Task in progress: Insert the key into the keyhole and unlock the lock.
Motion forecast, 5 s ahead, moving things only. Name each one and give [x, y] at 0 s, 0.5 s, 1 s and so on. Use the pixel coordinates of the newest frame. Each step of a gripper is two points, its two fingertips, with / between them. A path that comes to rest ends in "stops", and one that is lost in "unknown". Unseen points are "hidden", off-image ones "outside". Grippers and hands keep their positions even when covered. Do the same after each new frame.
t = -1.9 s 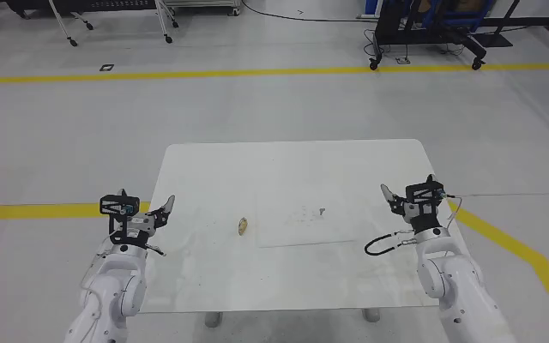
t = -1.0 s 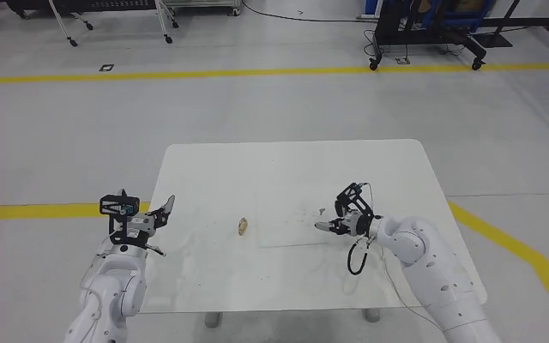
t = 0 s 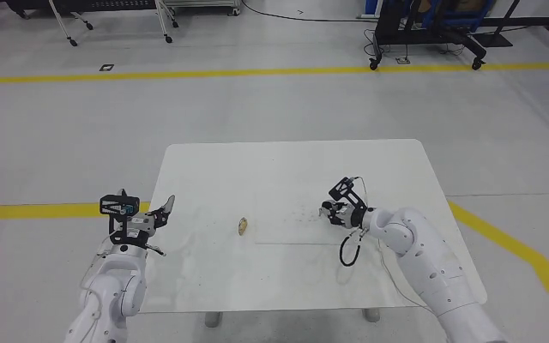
small silver key: [321, 211] [326, 205] [328, 204] [329, 204] [329, 204] [329, 204] [329, 204] [329, 204] [326, 201] [324, 197] [326, 184]
robot's left gripper: [123, 191]/[178, 197] [123, 191]/[178, 197] [123, 191]/[178, 197] [122, 191]/[178, 197] [217, 157]/[250, 196] [278, 162]/[295, 204] [282, 169]/[296, 209] [285, 159]/[303, 198] [232, 153]/[267, 191] [237, 148]/[274, 187] [229, 143]/[271, 176]
robot's right gripper: [320, 209]/[320, 209] [326, 203]/[326, 203] [329, 202]/[329, 202] [329, 202]/[329, 202] [329, 202]/[329, 202] [329, 202]/[329, 202] [329, 202]/[329, 202] [329, 202]/[329, 202] [329, 202]/[329, 202] [329, 202]/[329, 202] [334, 167]/[334, 167]

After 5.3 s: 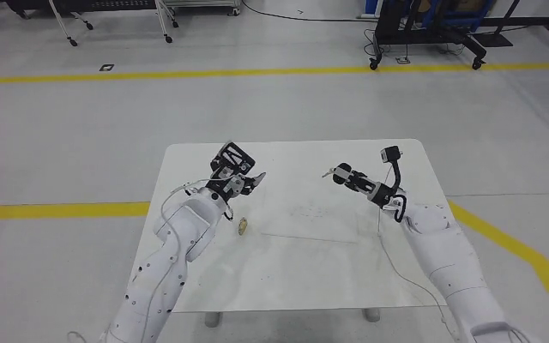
small silver key: [329, 173] [313, 172] [301, 174] [297, 177] [295, 178] [294, 178] [294, 179] [290, 177] [271, 170] [259, 175] [264, 185]
robot's left gripper: [226, 143]/[267, 177] [260, 171]/[289, 184] [282, 183]/[300, 187] [290, 182]/[300, 183] [291, 183]/[299, 183] [292, 183]/[298, 183] [294, 182]/[294, 182] [290, 177]/[290, 177] [266, 166]/[266, 166] [261, 177]/[262, 177] [264, 184]/[264, 184]
robot's right gripper: [334, 168]/[334, 168] [318, 168]/[318, 168] [304, 169]/[304, 169] [298, 174]/[298, 174] [300, 172]/[300, 172] [299, 173]/[299, 174] [299, 176]/[299, 176] [300, 178]/[296, 181] [311, 176]/[298, 187] stops

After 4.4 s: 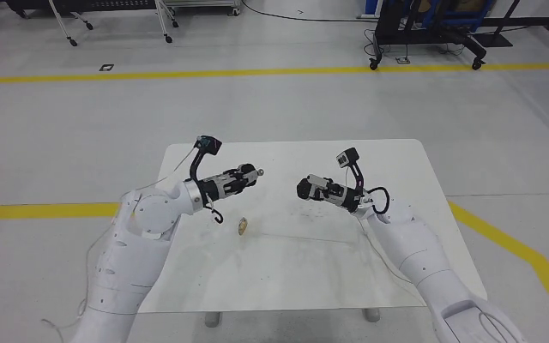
small silver key: [258, 173] [263, 183] [268, 193] [272, 204] [275, 207] [277, 210] [279, 209] [280, 209] [280, 208] [281, 208] [323, 184]
robot's left gripper: [258, 173]/[259, 173] [265, 187]/[265, 187] [268, 192]/[268, 192] [273, 203]/[273, 203] [275, 206]/[276, 206] [280, 210]/[280, 211] [281, 209]/[282, 209] [281, 208]/[281, 208] [282, 208]/[282, 208] [278, 205]/[283, 206] [240, 195]/[268, 215]
robot's right gripper: [311, 176]/[298, 187] [311, 176]/[298, 187] [311, 176]/[298, 187] [311, 176]/[298, 187] [309, 178]/[298, 194] [291, 191]/[288, 199] [285, 197]/[283, 201] [284, 203]/[282, 207] [282, 208]/[281, 209] [284, 209]/[284, 209] [324, 183]/[324, 183]

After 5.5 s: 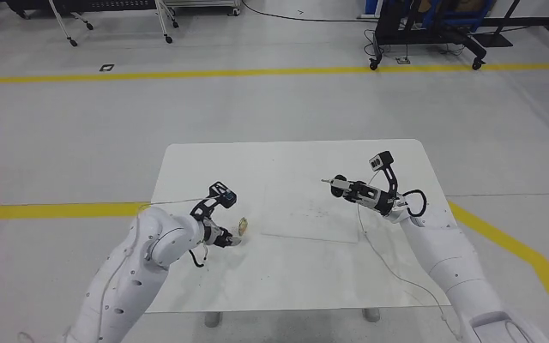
small silver key: [329, 181] [329, 181] [329, 181] [329, 181] [329, 181] [324, 174] [320, 165] [304, 153] [291, 153] [288, 162] [295, 160]
brass padlock: [243, 226] [243, 226] [242, 225] [246, 225] [259, 226] [272, 207] [277, 188] [280, 185] [279, 183] [273, 180] [271, 176]
robot's left gripper: [209, 214]/[243, 244] [229, 210]/[251, 230] [238, 213]/[250, 224] [242, 220]/[243, 221] [258, 221]/[258, 222] [266, 209]/[266, 209] [276, 184]/[276, 184] [281, 181]/[281, 181] [282, 180]/[282, 180] [277, 174]/[277, 173] [275, 170]/[275, 170]
robot's right gripper: [331, 181]/[331, 181] [331, 181]/[331, 181] [331, 181]/[331, 181] [331, 181]/[331, 181] [331, 181]/[331, 181] [329, 181]/[329, 181] [323, 164]/[323, 164] [306, 149]/[306, 149] [292, 149]/[292, 149] [291, 163]/[290, 163] [295, 159]/[295, 159]

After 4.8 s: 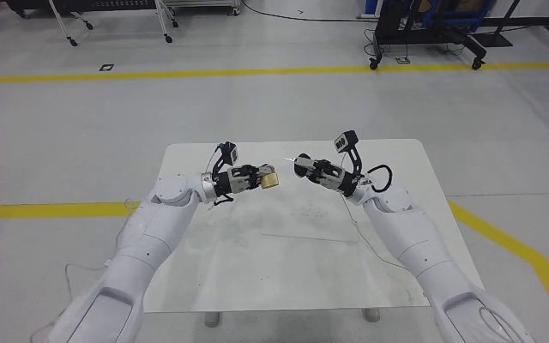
small silver key: [292, 159] [299, 161] [302, 163] [299, 168] [296, 174] [295, 184] [297, 193] [297, 196] [296, 195] [295, 195] [294, 190]
brass padlock: [269, 178] [275, 174] [280, 172] [279, 174] [279, 176] [282, 185] [286, 189] [288, 190] [288, 190] [289, 191] [289, 186]
robot's left gripper: [275, 170]/[275, 170] [277, 170]/[277, 169] [285, 165]/[285, 165] [285, 165]/[285, 165] [284, 172]/[284, 172] [289, 179]/[289, 179] [291, 186]/[291, 186] stops
robot's right gripper: [295, 159]/[295, 159] [298, 158]/[298, 158] [307, 162]/[307, 162] [298, 167]/[298, 167] [296, 178]/[296, 177] [296, 183]/[296, 182] [297, 194]/[297, 194] stops

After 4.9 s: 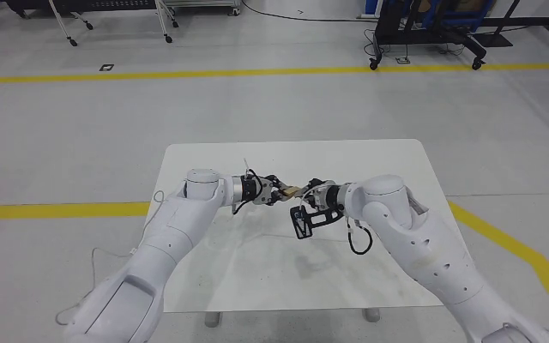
small silver key: [294, 194] [296, 176] [295, 159] [292, 163] [292, 165] [292, 167] [295, 164] [295, 165] [294, 167] [295, 173] [296, 179]
brass padlock: [289, 190] [289, 171] [287, 153] [286, 156] [286, 158] [287, 159] [287, 159] [288, 159] [289, 160] [290, 164] [291, 171]
robot's left gripper: [293, 189]/[293, 188] [295, 182]/[295, 182] [287, 146]/[287, 145] [287, 148]/[287, 147] [288, 151]/[288, 151] [288, 152]/[288, 151] [289, 151]/[289, 151] [290, 151]/[290, 151] [290, 151]/[290, 150] [294, 159]/[294, 159] [297, 165]/[297, 165]
robot's right gripper: [299, 194]/[299, 194] [308, 205]/[305, 167] [309, 207]/[307, 156] [304, 173]/[308, 155] [295, 170]/[296, 160] [293, 169]/[293, 169] [295, 166]/[296, 166] [297, 166]/[297, 165] [295, 172]/[303, 155] [299, 176]/[305, 157] [297, 179]/[298, 167]

